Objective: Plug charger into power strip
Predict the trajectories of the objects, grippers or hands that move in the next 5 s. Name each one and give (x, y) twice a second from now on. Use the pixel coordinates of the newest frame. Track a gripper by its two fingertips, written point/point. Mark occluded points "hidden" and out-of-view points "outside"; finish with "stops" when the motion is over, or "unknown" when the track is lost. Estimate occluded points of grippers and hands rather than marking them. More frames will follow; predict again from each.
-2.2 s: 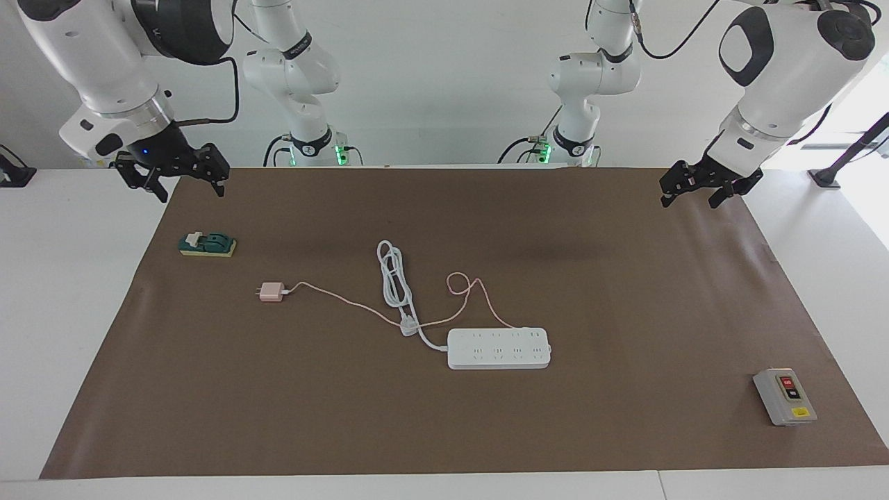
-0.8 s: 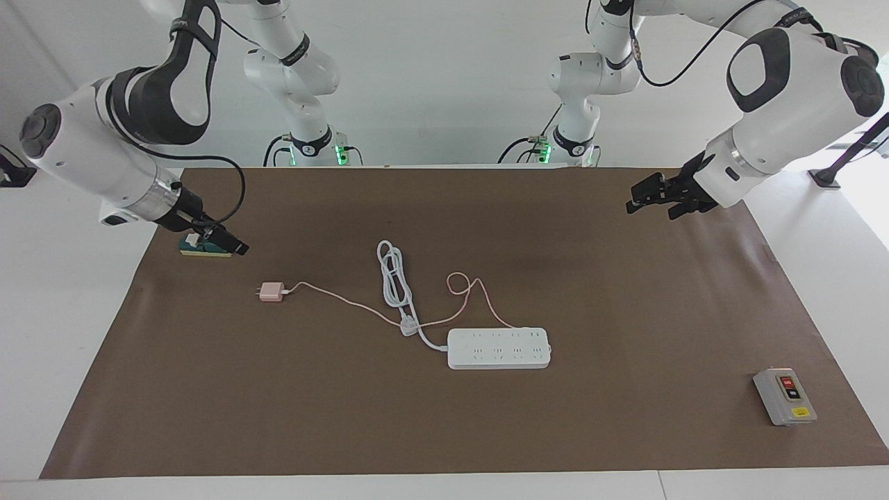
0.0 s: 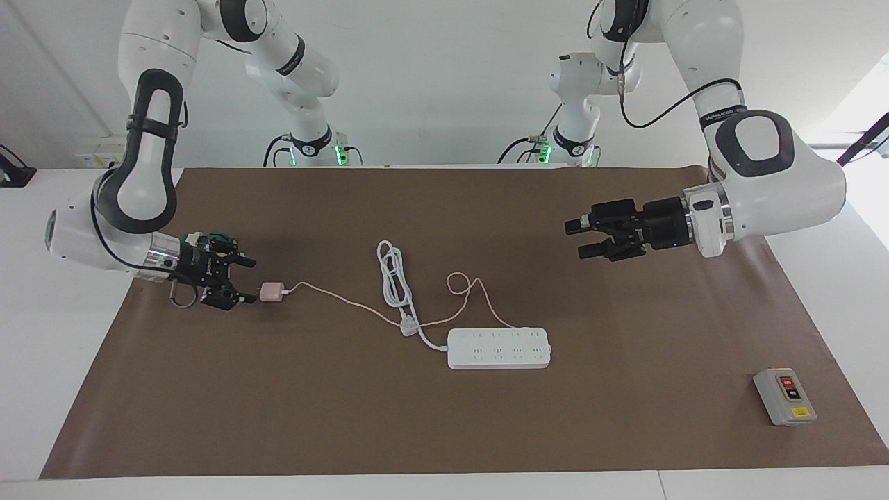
pink charger with cable: (271, 292) (271, 292) (271, 292) (272, 290) (274, 289) (317, 290) (376, 287) (464, 274) (501, 270) stops
left gripper: (254, 300)/(254, 264) (265, 304)/(268, 268) (267, 307)/(270, 272) (274, 301)/(274, 279) (277, 300)/(275, 282) (320, 303)/(317, 280) (379, 301)/(376, 276) (467, 287)/(462, 264) (502, 282)/(494, 259) stops
right gripper: (565, 228)/(579, 253) (546, 254)/(540, 281) (525, 246)/(516, 270) (514, 243)/(505, 265) (517, 246)/(508, 270) (519, 250)/(511, 273) (520, 251)/(511, 274) (514, 251)/(507, 275) (511, 251)/(508, 276) (507, 256)/(511, 276) (502, 262)/(514, 276)

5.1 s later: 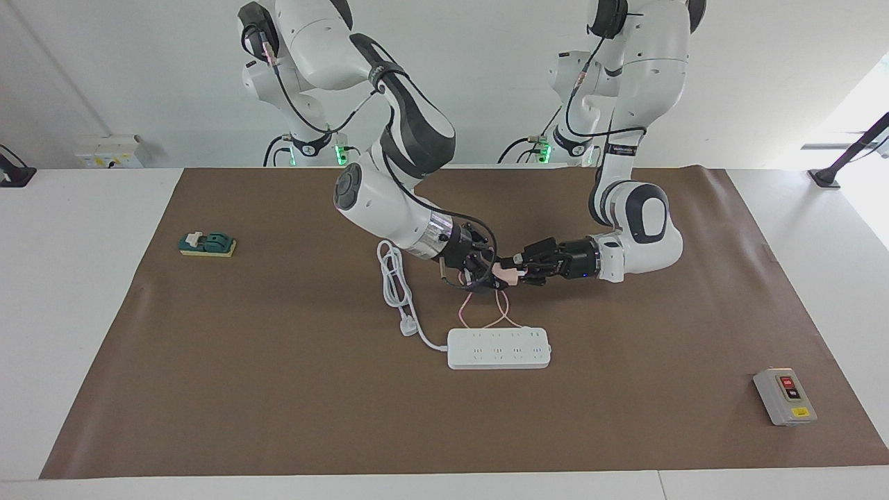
pink charger with cable: (506, 274) (538, 268) (572, 260) (614, 236) (662, 208) (667, 212) (666, 218) (652, 228) (618, 270) (591, 290) (560, 308)
left gripper: (506, 286)/(499, 261) (437, 293)/(434, 257) (374, 297)/(376, 259) (330, 285)/(339, 278) (241, 259)/(267, 249) (194, 215)/(248, 211) (181, 176)/(236, 172) (171, 181)/(227, 179) stops
right gripper: (501, 262)/(514, 276) (533, 257)/(547, 269) (566, 249)/(582, 259) (606, 224)/(624, 233) (651, 198)/(670, 202) (655, 204)/(674, 206) (651, 212)/(668, 212) (637, 227)/(650, 225) (611, 274)/(626, 276) (588, 296)/(603, 299) (558, 316)/(571, 318)

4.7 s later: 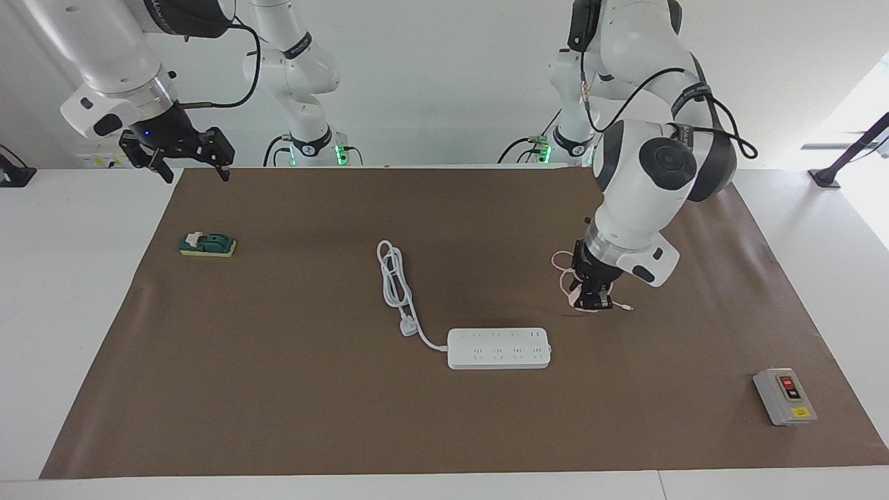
pink charger with cable: (581, 296) (544, 318) (542, 324) (541, 328) stops
right gripper: (578, 303)/(593, 306) (543, 326)/(554, 328) (542, 334)/(551, 334) (539, 340)/(548, 340) stops

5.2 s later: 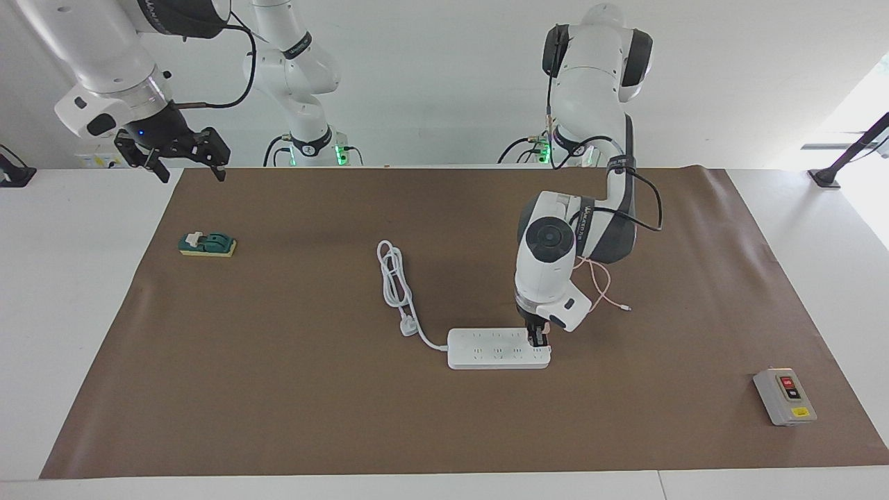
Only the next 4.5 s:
right gripper: (533, 343)/(543, 343) (570, 336)/(581, 340) (613, 311)/(626, 315) (664, 287)/(676, 290) (698, 243)/(707, 246) (706, 208)/(738, 201) (687, 197)/(733, 187) (671, 198)/(720, 191) (663, 199)/(713, 196) (656, 193)/(706, 193)

